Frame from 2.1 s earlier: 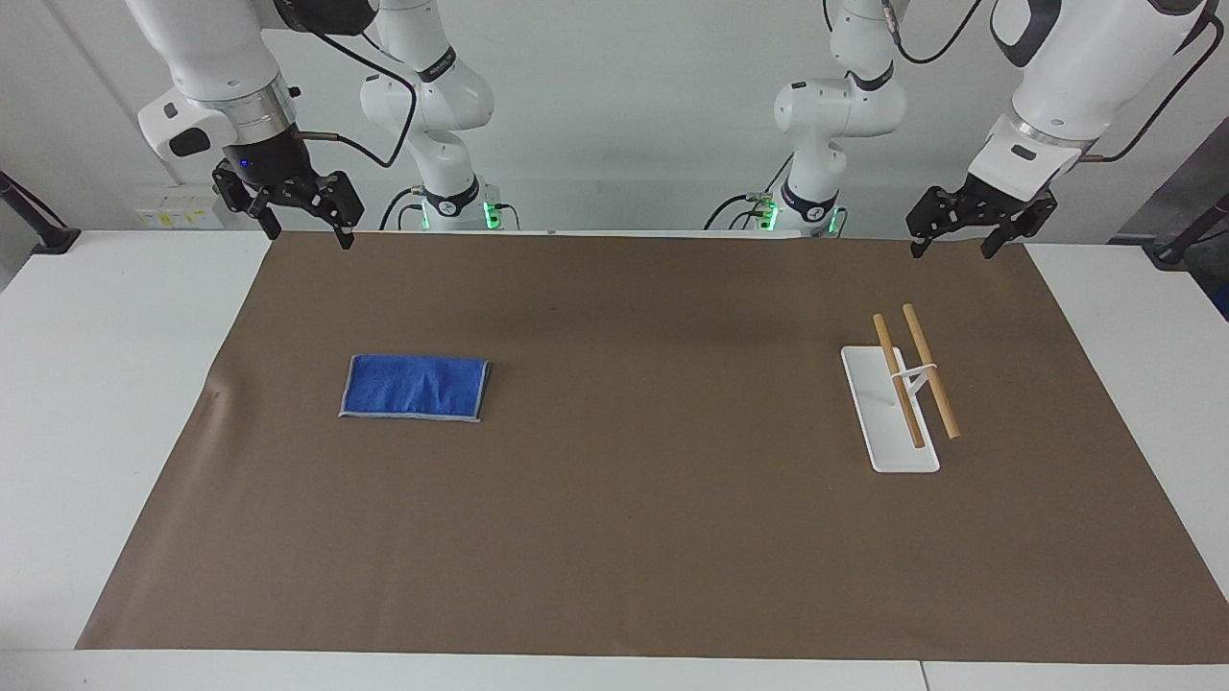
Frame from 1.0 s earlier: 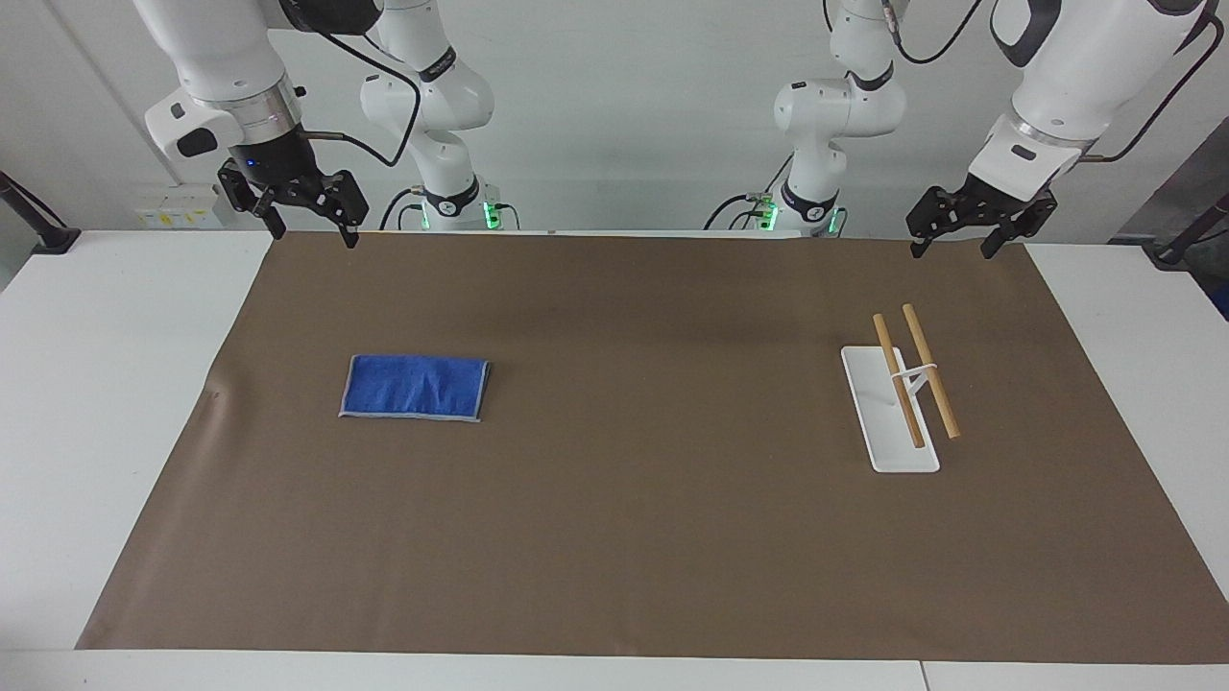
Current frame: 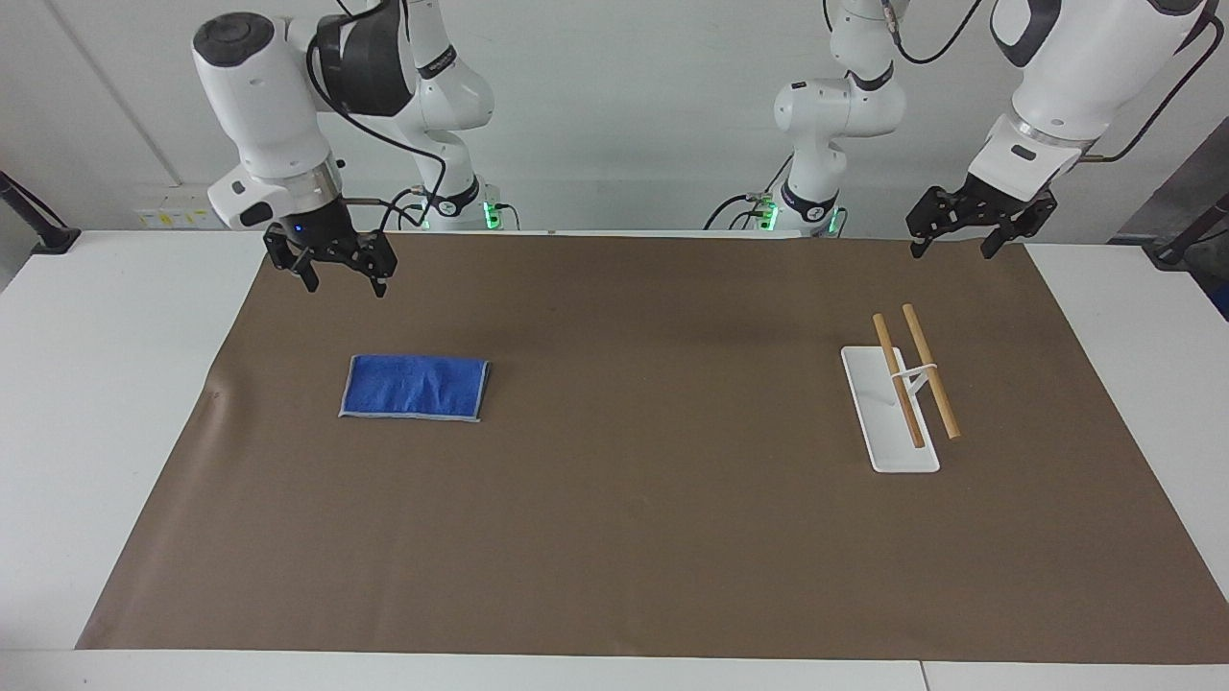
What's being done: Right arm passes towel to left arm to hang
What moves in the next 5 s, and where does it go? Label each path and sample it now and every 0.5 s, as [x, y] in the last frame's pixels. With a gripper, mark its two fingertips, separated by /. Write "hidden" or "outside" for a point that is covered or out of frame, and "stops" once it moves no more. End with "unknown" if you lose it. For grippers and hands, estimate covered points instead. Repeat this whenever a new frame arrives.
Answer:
blue towel: [415, 388] [415, 388] [415, 388] [415, 388] [415, 388] [415, 388] [417, 391] [435, 381] [485, 354] [566, 322] [632, 298]
robot's left gripper: [919, 252]/[984, 252] [919, 252]/[984, 252] [919, 252]/[984, 252] [919, 252]/[984, 252] [919, 252]/[984, 252] [919, 252]/[984, 252] [919, 252]/[984, 252] [919, 252]/[984, 252] [919, 252]/[984, 252] [888, 250]/[955, 253] [825, 274]/[874, 271]
robot's right gripper: [318, 291]/[380, 296] [360, 361]/[414, 364] [385, 377]/[436, 377] [390, 383]/[440, 383] [389, 385]/[439, 384] [391, 387]/[438, 386] [410, 391]/[426, 390] [424, 374]/[429, 374] [455, 343]/[460, 342] [546, 310]/[551, 308] [614, 282]/[618, 280]

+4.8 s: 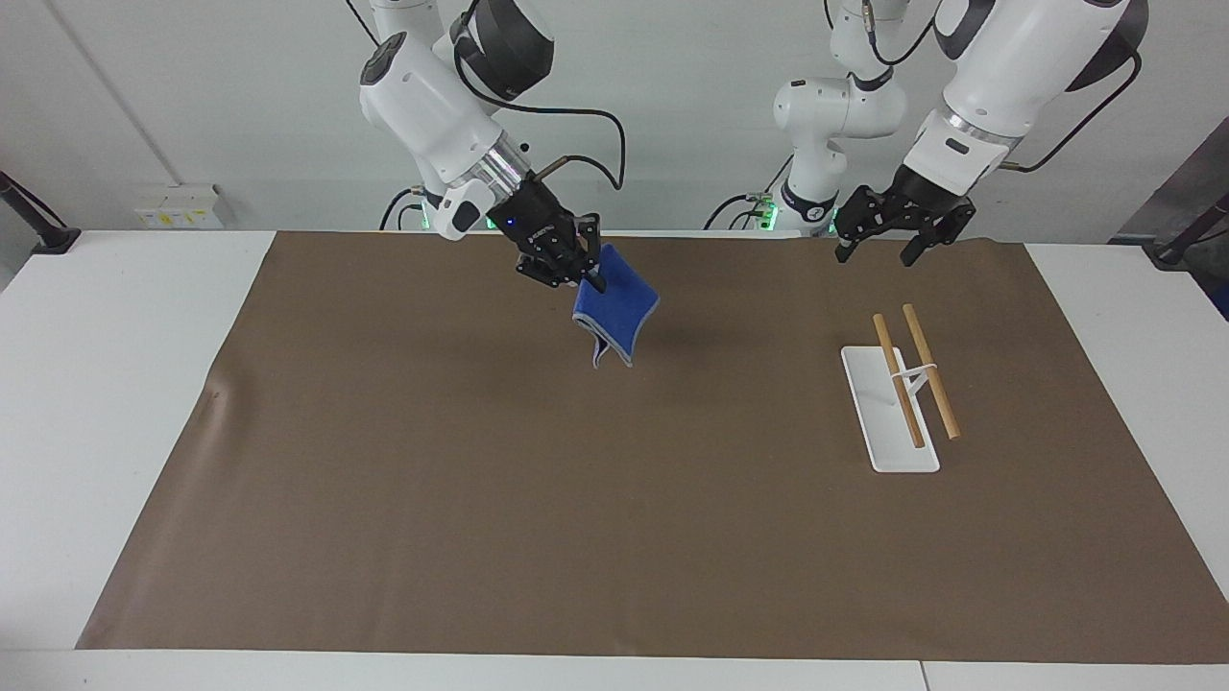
blue towel: [614, 303] [654, 292] [672, 296] [671, 297] [670, 298] [670, 298] [670, 298] [672, 299] [670, 310] [742, 344] [818, 373]
robot's left gripper: [842, 258]/[902, 261] [797, 288]/[827, 272] [715, 287]/[724, 261] [712, 289]/[709, 264] [699, 296]/[690, 273] [702, 312]/[693, 291] [695, 310]/[692, 303] [698, 309]/[698, 308] [711, 313]/[710, 312] [769, 335]/[769, 335] [851, 364]/[850, 363]
robot's right gripper: [596, 292]/[601, 290] [637, 280]/[640, 278] [656, 284]/[660, 281] [655, 285]/[658, 282] [654, 285]/[658, 283] [654, 285]/[658, 283] [655, 285]/[658, 283] [655, 286]/[658, 283] [631, 294]/[666, 270] [552, 327]/[603, 303] [471, 343]/[532, 328]

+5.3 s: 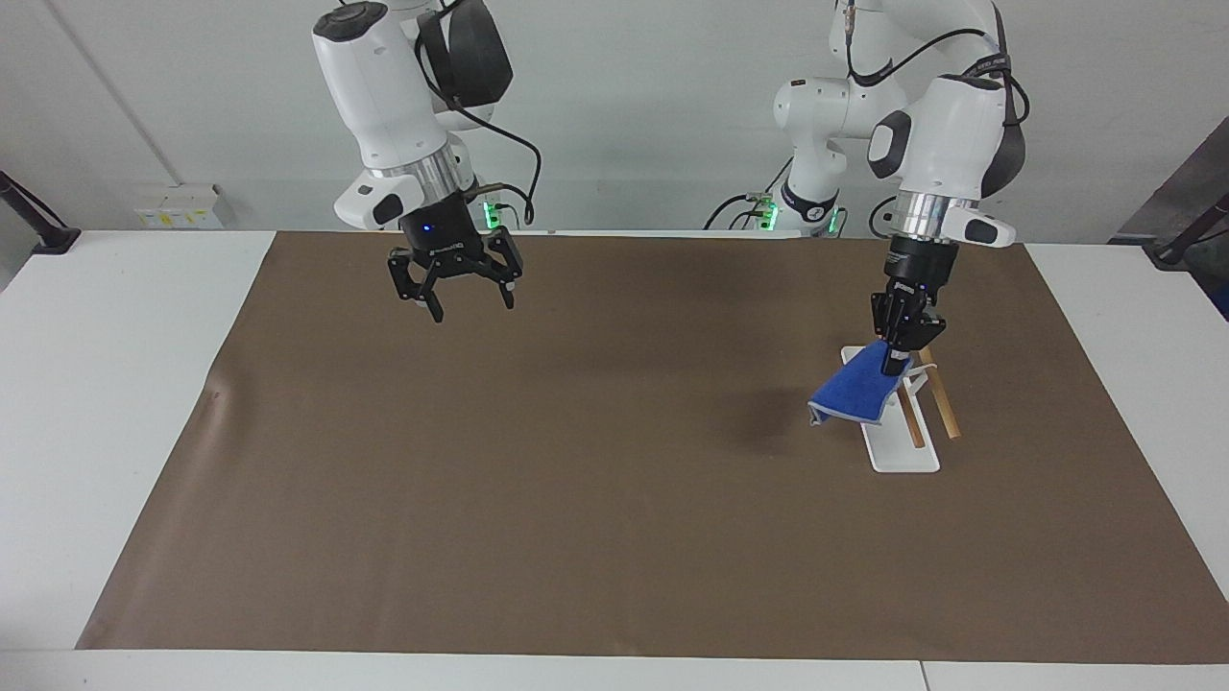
blue towel: [858, 386] [912, 385] [929, 381] [927, 383] [919, 388] [910, 391] stops
robot's left gripper: [889, 374]/[888, 373] [956, 372]/[954, 371] [1002, 363]/[1000, 362] [993, 368]/[988, 366] [1016, 370]/[986, 361] [1054, 362]/[997, 337] [993, 379]/[958, 343] [947, 361]/[968, 329] [932, 300]/[998, 296] [926, 254]/[997, 260] [925, 250]/[995, 257]
robot's right gripper: [444, 321]/[509, 308] [328, 265]/[400, 265] [277, 216]/[350, 220] [277, 233]/[345, 240] [277, 230]/[346, 237] [279, 232]/[348, 239] [281, 232]/[349, 239] [281, 233]/[350, 239] [283, 233]/[351, 240] [282, 229]/[349, 236] [279, 224]/[346, 231]

